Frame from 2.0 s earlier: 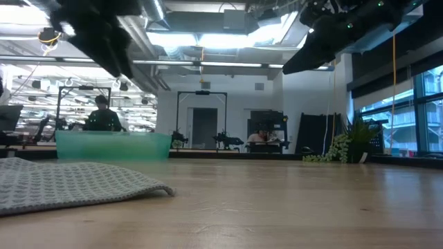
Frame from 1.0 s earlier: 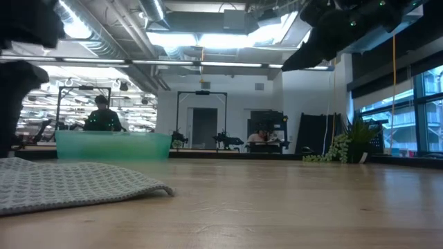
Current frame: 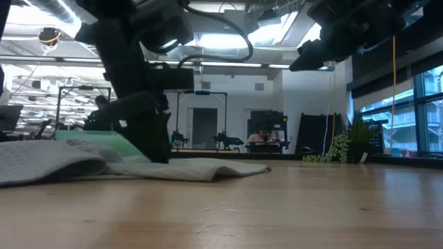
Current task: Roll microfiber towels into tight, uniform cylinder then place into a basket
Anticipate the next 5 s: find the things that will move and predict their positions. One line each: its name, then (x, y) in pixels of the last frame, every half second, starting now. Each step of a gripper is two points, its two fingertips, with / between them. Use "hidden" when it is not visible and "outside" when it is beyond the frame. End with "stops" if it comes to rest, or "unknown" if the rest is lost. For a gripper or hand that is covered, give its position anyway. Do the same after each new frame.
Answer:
gray waffle-weave towel: (111, 165) (111, 165) (111, 165) (111, 165) (111, 165) (146, 159) (205, 150) (213, 151) (205, 153) (195, 157) (181, 163)
robot's left gripper: (170, 159)/(165, 168) (153, 135)/(142, 137) (113, 122)/(91, 116) (111, 112)/(88, 106) (111, 112)/(88, 105) (111, 112)/(88, 106) (135, 122)/(128, 126) (189, 127)/(195, 142) (178, 149)/(173, 175) (123, 169)/(84, 204) (117, 171)/(76, 207)
robot's right gripper: (303, 62)/(291, 69) (314, 79)/(299, 85) (289, 107)/(279, 115) (267, 156)/(262, 158) (255, 177)/(253, 176) (250, 138)/(250, 138) (252, 97)/(252, 97) (251, 97)/(251, 97) (251, 97)/(251, 97) (254, 100)/(254, 100) (256, 101)/(257, 103)

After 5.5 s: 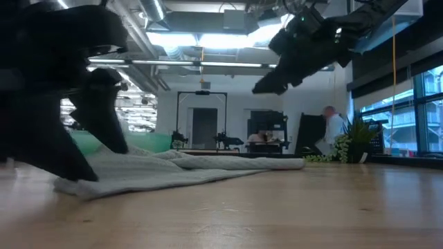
gray waffle-weave towel: (166, 169) (159, 169) (159, 169) (160, 170) (152, 169) (142, 168) (132, 169) (132, 160) (131, 159) (129, 164) (128, 169)
robot's left gripper: (120, 158)/(87, 187) (144, 95)/(128, 88) (147, 108)/(140, 101) (139, 182)/(132, 187) (90, 207)/(89, 207) (78, 211)/(77, 211) (66, 193)/(66, 193) (106, 125)/(105, 124) (89, 157)/(82, 156) (80, 162)/(66, 159) (71, 147)/(55, 141)
robot's right gripper: (256, 87)/(253, 92) (274, 87)/(262, 90) (287, 93)/(272, 95) (266, 144)/(260, 140) (259, 155)/(257, 153) (255, 166)/(256, 163) (249, 142)/(252, 141) (264, 104)/(258, 104) (275, 96)/(264, 97) (279, 114)/(264, 117) (273, 168)/(260, 163)

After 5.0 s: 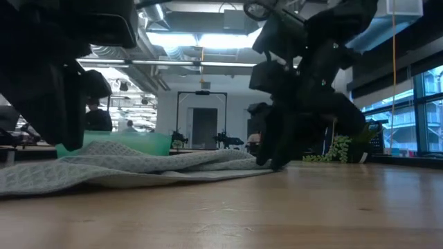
gray waffle-weave towel: (128, 169) (129, 169) (131, 167) (133, 165) (133, 165) (138, 159) (166, 128) (200, 103) (230, 96) (244, 88) (248, 81)
robot's left gripper: (71, 147)/(55, 141) (60, 145)/(41, 138) (48, 138)/(26, 130) (21, 151)/outside outside outside (42, 99)/(42, 99) (119, 39)/(119, 39) (171, 27)/(171, 27) (181, 12)/(181, 12) (192, 12)/(192, 12)
robot's right gripper: (273, 168)/(260, 163) (270, 185)/(264, 182) (250, 159)/(250, 159) (243, 141)/(243, 141) (244, 141)/(244, 141) (244, 134)/(244, 134) (259, 75)/(259, 75) (276, 36)/(276, 36) (285, 11)/(285, 11) (284, 14)/(284, 14) (288, 12)/(288, 12)

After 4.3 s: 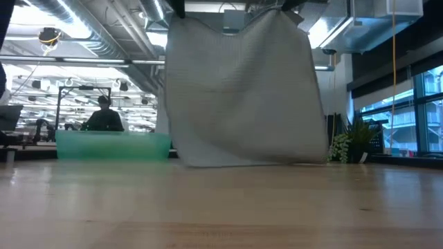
gray waffle-weave towel: (244, 94) (244, 80) (253, 84) (259, 93) (256, 116) (252, 137) (252, 144) (255, 148) (255, 152) (256, 157) (257, 161)
robot's left gripper: (181, 18)/(181, 18) (187, 9)/(187, 9) (198, 17)/(198, 17) (194, 8)/(194, 8) (158, 38)/(158, 38) (140, 88)/(140, 88) (171, 101)/(171, 101) (175, 120)/(175, 120) (182, 126)/(182, 126) (178, 127)/(183, 131) (179, 139)/(183, 142)
robot's right gripper: (283, 11)/(283, 11) (286, 8)/(286, 8) (297, 17)/(297, 17) (319, 30)/(319, 30) (342, 74)/(342, 74) (365, 104)/(365, 104) (323, 120)/(323, 120) (313, 130)/(313, 130) (313, 137)/(313, 136) (311, 138)/(313, 135) (322, 137)/(319, 142)

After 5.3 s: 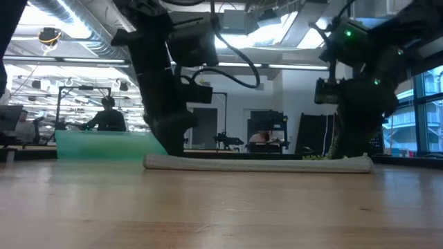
gray waffle-weave towel: (258, 164) (255, 165) (253, 167) (245, 167) (223, 169) (219, 170) (215, 171) (221, 172) (230, 173) (235, 173) (230, 171)
robot's left gripper: (177, 158)/(180, 162) (174, 171)/(177, 174) (182, 118)/(186, 120) (160, 164)/(164, 166) (165, 170)/(169, 171) (178, 134)/(182, 135) (162, 171)/(165, 174) (167, 174)/(171, 175) (181, 122)/(185, 121) (179, 116)/(183, 116) (178, 117)/(183, 116)
robot's right gripper: (336, 159)/(334, 161) (325, 161)/(327, 159) (316, 137)/(314, 141) (332, 170)/(331, 170) (318, 164)/(319, 161) (307, 140)/(304, 143) (306, 175)/(304, 173) (294, 168)/(290, 163) (312, 134)/(299, 131) (355, 160)/(322, 151) (337, 190)/(313, 180)

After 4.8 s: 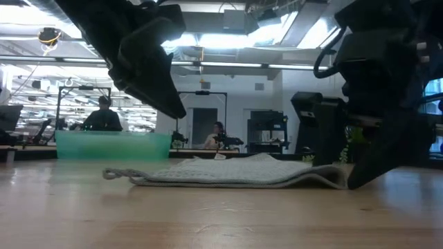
gray waffle-weave towel: (235, 173) (221, 167) (225, 147) (237, 147) (238, 150) (239, 159) (238, 160) (235, 163) (229, 165) (222, 167) (215, 169)
robot's left gripper: (179, 116)/(183, 116) (178, 117)/(182, 116) (176, 116)/(180, 116) (176, 117)/(180, 116) (176, 117)/(180, 116) (176, 117)/(180, 116) (197, 128)/(202, 130) (193, 168)/(196, 169) (155, 178)/(154, 179) (144, 151)/(139, 150) (140, 174)/(133, 178)
robot's right gripper: (351, 187)/(317, 175) (310, 174)/(309, 173) (257, 115)/(257, 115) (256, 125)/(256, 125) (255, 123)/(255, 123) (254, 126)/(256, 125) (264, 139)/(265, 139) (277, 151)/(275, 150) (317, 145)/(299, 149) (309, 134)/(288, 134) (297, 182)/(278, 174)

